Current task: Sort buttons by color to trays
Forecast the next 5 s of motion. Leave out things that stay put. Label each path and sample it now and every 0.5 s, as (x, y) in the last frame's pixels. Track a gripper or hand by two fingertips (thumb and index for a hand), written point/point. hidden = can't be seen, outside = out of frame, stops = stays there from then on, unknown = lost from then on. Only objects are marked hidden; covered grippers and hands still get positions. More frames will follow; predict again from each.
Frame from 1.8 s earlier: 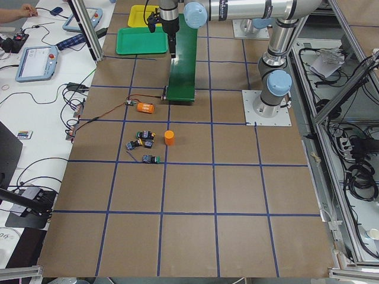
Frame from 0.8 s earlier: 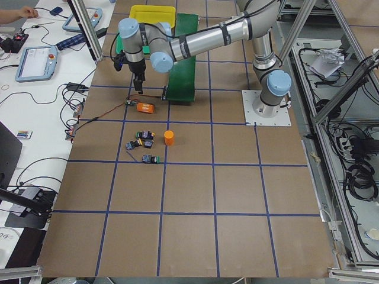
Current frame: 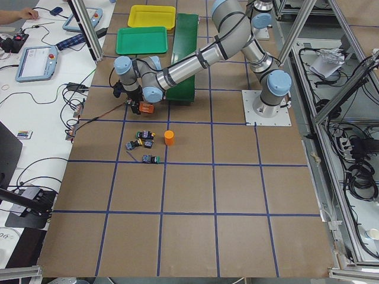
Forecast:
orange cylinder with white print: (146, 108) (146, 108) (151, 101) (157, 93) (181, 81) (185, 79) (186, 78) (185, 78) (185, 77) (185, 75) (185, 73)
robot's left gripper: (140, 113)/(142, 101) (144, 114)/(146, 104) (144, 110)/(145, 103) (153, 97)/(156, 90) (178, 82)/(184, 78) (182, 80)/(190, 78) (182, 79)/(190, 77) (178, 79)/(189, 78) (167, 86)/(181, 81) (162, 116)/(170, 104) (160, 137)/(164, 123)

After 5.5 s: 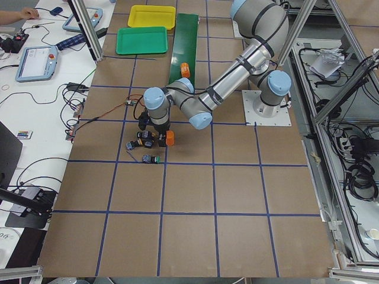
orange cylinder with white print: (185, 70) hidden hidden hidden hidden (184, 62) (184, 60) (185, 58) (185, 56) (185, 54) (185, 53)
plain orange cylinder: (169, 138) (171, 131) (172, 125) (173, 114) (175, 91) (177, 76) (180, 77) (181, 78) hidden hidden hidden
robot's left gripper: (165, 145)/(167, 130) (166, 143)/(168, 128) (169, 137)/(170, 129) (171, 109)/(172, 102) (173, 80)/(174, 73) (177, 77)/(177, 70) (180, 81)/(180, 76) (181, 75)/(179, 65) (179, 68)/(176, 56) (158, 91)/(159, 78) (137, 126)/(143, 112)

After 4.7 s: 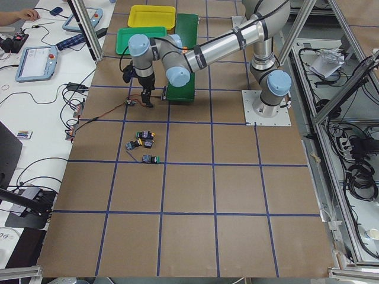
orange cylinder with white print: (185, 54) (185, 52) (185, 50) (185, 49) (186, 47) (186, 46) hidden hidden hidden (187, 39) (187, 37)
plain orange cylinder: hidden (183, 66) (183, 65) (183, 63) (183, 61) (184, 59) (184, 57) (184, 55) (184, 53) hidden (184, 50)
green push button: (144, 135) (144, 135) (144, 135) (144, 135) (150, 124) (160, 109) (167, 98) (174, 87) (181, 77) hidden (181, 72)
robot's left gripper: (149, 105)/(153, 91) (136, 132)/(142, 118) (140, 144)/(146, 129) (145, 143)/(150, 129) (147, 137)/(149, 130) (158, 118)/(160, 111) (177, 87)/(178, 80) (182, 81)/(183, 76) (179, 79)/(180, 69) (161, 99)/(161, 84) (148, 133)/(146, 118)

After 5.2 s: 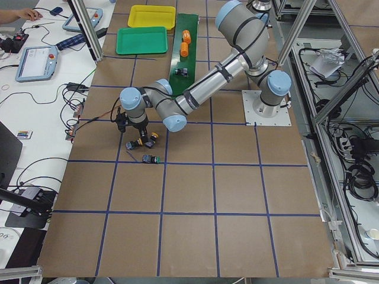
orange cylinder with white print: (187, 37) (187, 35) (187, 34) (187, 32) (187, 31) (187, 29) (187, 27) (188, 26) (188, 25) stops
plain orange cylinder: (184, 50) (184, 48) (185, 46) hidden hidden hidden hidden (185, 38) (186, 37) (186, 35) (186, 34)
green push button: (181, 72) (181, 70) (181, 68) hidden hidden hidden hidden hidden hidden hidden (182, 54)
yellow push button: (152, 140) (152, 138) (152, 136) (158, 123) (170, 99) (182, 77) hidden hidden hidden hidden (184, 68)
robot's left gripper: (147, 140)/(144, 125) (149, 149)/(145, 136) (152, 148)/(149, 137) (154, 135)/(151, 128) (167, 102)/(162, 96) (183, 84)/(177, 80) (186, 80)/(175, 73) (160, 94)/(152, 83) (131, 132)/(130, 118) (132, 149)/(132, 134) (134, 150)/(134, 137)
robot's right gripper: outside outside outside outside outside outside (197, 7)/(193, 1) (198, 8)/(190, 4) (194, 8)/(184, 5) (192, 7)/(181, 3) (189, 5)/(178, 1)

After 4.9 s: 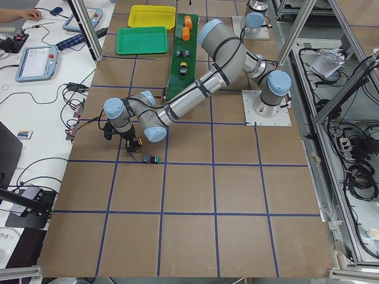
orange cylinder with white print: (188, 22) (188, 21) (188, 19) (189, 18) (189, 16) (189, 15) (189, 13) (189, 14) (188, 14) hidden hidden
plain orange cylinder: (186, 34) (186, 32) (186, 30) (186, 29) (187, 28) hidden (187, 24) (187, 23) (187, 21) hidden hidden
green push button: (182, 54) (182, 52) hidden hidden hidden hidden hidden hidden (184, 40) (184, 38) (184, 36)
yellow push button: (184, 69) (184, 66) (184, 65) (184, 63) (184, 62) hidden hidden hidden (185, 53) (185, 51) (185, 50)
yellow push button: (134, 144) (136, 141) (146, 123) (160, 97) (171, 82) (177, 80) (179, 77) (179, 75) (179, 72) (180, 70) (180, 67)
human hand: (36, 19)/(41, 17) (35, 20)/(41, 18) (27, 24)/(33, 22) (16, 29)/(21, 28) (11, 33)/(16, 31) (13, 33)/(18, 31) stops
robot's left gripper: (134, 151)/(134, 137) (136, 146)/(135, 140) (142, 127)/(140, 121) (159, 92)/(154, 88) (179, 81)/(174, 78) (181, 79)/(174, 76) (173, 88)/(163, 79) (158, 136)/(155, 121) (144, 165)/(150, 148) (141, 164)/(149, 149) (142, 166)/(149, 152)
robot's right gripper: (190, 5)/(178, 1) (188, 5)/(177, 1) (188, 6)/(177, 2) (188, 9)/(177, 5) (191, 12)/(180, 9) (192, 14)/(180, 11) (193, 15)/(180, 12) (191, 17)/(180, 13) (190, 21)/(184, 15) (190, 30)/(187, 23) (189, 34)/(188, 27)

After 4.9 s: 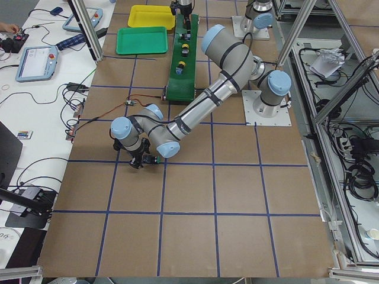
green push button: (184, 37) (184, 35) hidden hidden hidden (156, 31) (154, 33) (153, 36) stops
yellow push button: (185, 50) (185, 48) hidden hidden hidden hidden hidden hidden (187, 36) stops
yellow push button: (180, 67) (181, 65) hidden hidden hidden hidden hidden hidden (182, 52) (182, 50) (182, 49)
green push button: (151, 159) (153, 153) (160, 129) (168, 104) (176, 78) (178, 74) (179, 73) (180, 71) (180, 69) (180, 67) (181, 65)
robot's left gripper: (142, 166)/(149, 152) (148, 158)/(150, 151) (153, 124)/(151, 118) (164, 91)/(160, 87) (177, 82)/(172, 79) (179, 78)/(175, 75) (181, 81)/(174, 77) (176, 70)/(167, 61) (175, 52)/(171, 41) (170, 47)/(172, 35) (168, 45)/(172, 33)
robot's right gripper: (189, 34)/(188, 27) (189, 36)/(188, 28) (189, 37)/(188, 30) (189, 36)/(189, 33) (176, 31)/(175, 28) (159, 30)/(159, 27) (159, 29)/(159, 23) (171, 24)/(168, 17) (186, 22)/(179, 16) (193, 20)/(184, 16) (194, 21)/(184, 18)

